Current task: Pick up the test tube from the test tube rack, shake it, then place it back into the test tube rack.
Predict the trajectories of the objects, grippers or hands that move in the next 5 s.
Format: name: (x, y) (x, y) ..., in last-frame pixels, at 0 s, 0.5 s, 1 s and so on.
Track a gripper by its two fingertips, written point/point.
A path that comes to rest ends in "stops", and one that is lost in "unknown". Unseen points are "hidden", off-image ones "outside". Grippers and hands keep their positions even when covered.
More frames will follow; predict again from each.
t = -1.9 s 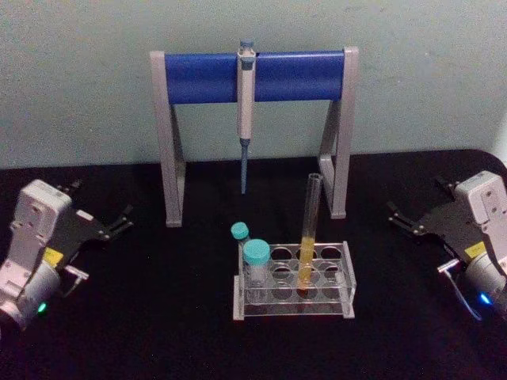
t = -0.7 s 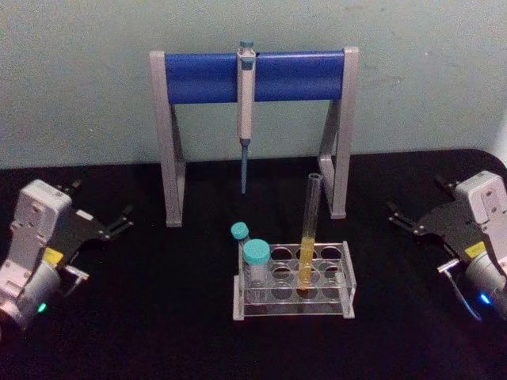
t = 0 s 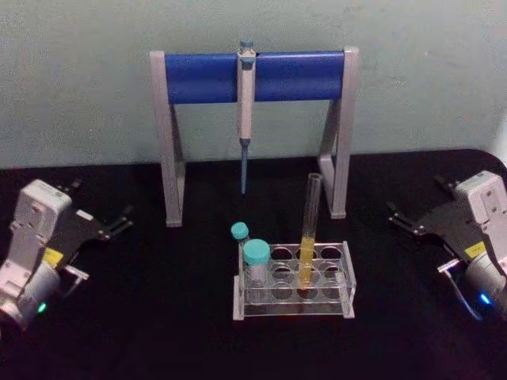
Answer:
robot's right gripper: (393, 203)/(439, 178) (393, 203)/(439, 178) (386, 210)/(431, 185) (359, 222)/(402, 197) (324, 223)/(363, 197) (300, 217)/(335, 194) (289, 210)/(322, 190) (286, 213)/(318, 193) (287, 212)/(318, 192) (292, 208)/(312, 195) (300, 205)/(308, 200)

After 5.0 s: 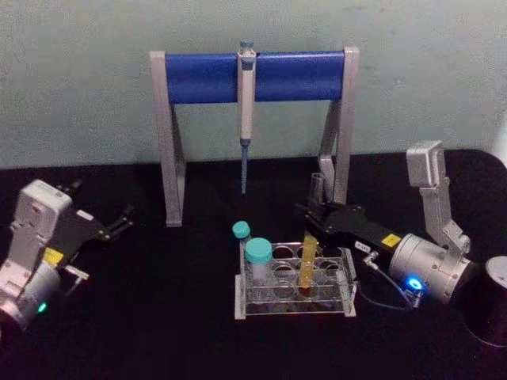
glass test tube with yellow liquid: (311, 234) (311, 237) (309, 226) (309, 211) (311, 198) (318, 188) (330, 195) (321, 207) (300, 194) (315, 183) (330, 197)
robot's right gripper: (300, 205)/(308, 200) (298, 209)/(305, 202) (290, 206)/(298, 199) (295, 189)/(303, 181) (300, 171)/(308, 163) (303, 163)/(312, 155) (323, 169)/(332, 162) (308, 190)/(317, 181) (284, 171)/(293, 163) (304, 157)/(313, 150) (323, 170)/(332, 163)

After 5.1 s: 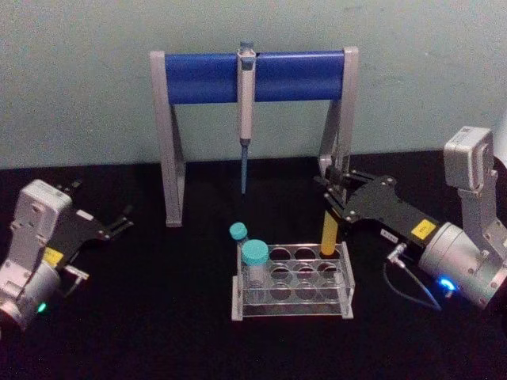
glass test tube with yellow liquid: (333, 201) (324, 192) (315, 184) (313, 191) (313, 202) (313, 214) (314, 201) (315, 189) (317, 185) (317, 183) (318, 190)
robot's right gripper: (321, 176)/(330, 168) (294, 183)/(303, 175) (298, 161)/(307, 154) (310, 157)/(320, 150) (323, 169)/(332, 162) (299, 190)/(308, 182) (289, 171)/(297, 163) (302, 164)/(311, 157) (304, 163)/(313, 156) (304, 159)/(313, 152) (305, 166)/(314, 158)

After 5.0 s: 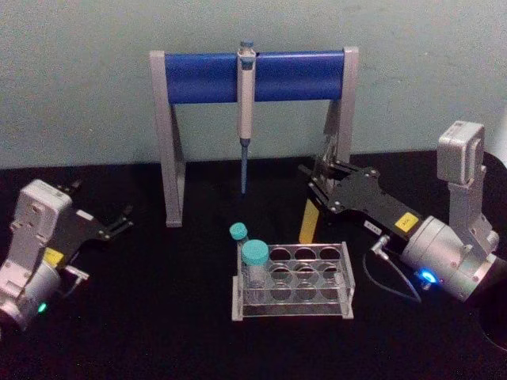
glass test tube with yellow liquid: (318, 190) (315, 198) (313, 207) (312, 215) (311, 222) (310, 230) (308, 235) (305, 235) stops
robot's right gripper: (305, 166)/(314, 158) (303, 178)/(312, 170) (301, 180)/(310, 173) (300, 186)/(309, 179) (299, 198)/(307, 191) (298, 207)/(306, 201) (296, 212)/(305, 205) (296, 212)/(304, 205) (292, 214)/(307, 202) (283, 220)/(315, 196) (282, 222)/(317, 195)

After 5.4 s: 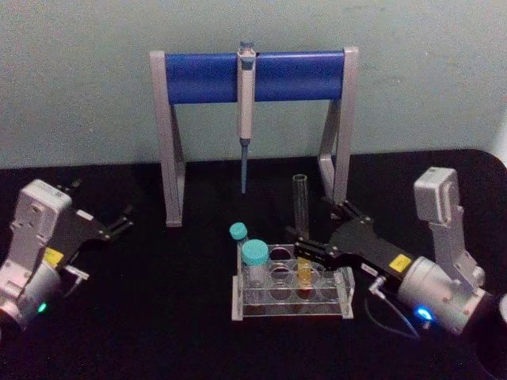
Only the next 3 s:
robot's right gripper: (290, 228)/(325, 199) (345, 210)/(387, 188) (366, 217)/(412, 203) (363, 234)/(406, 222) stops

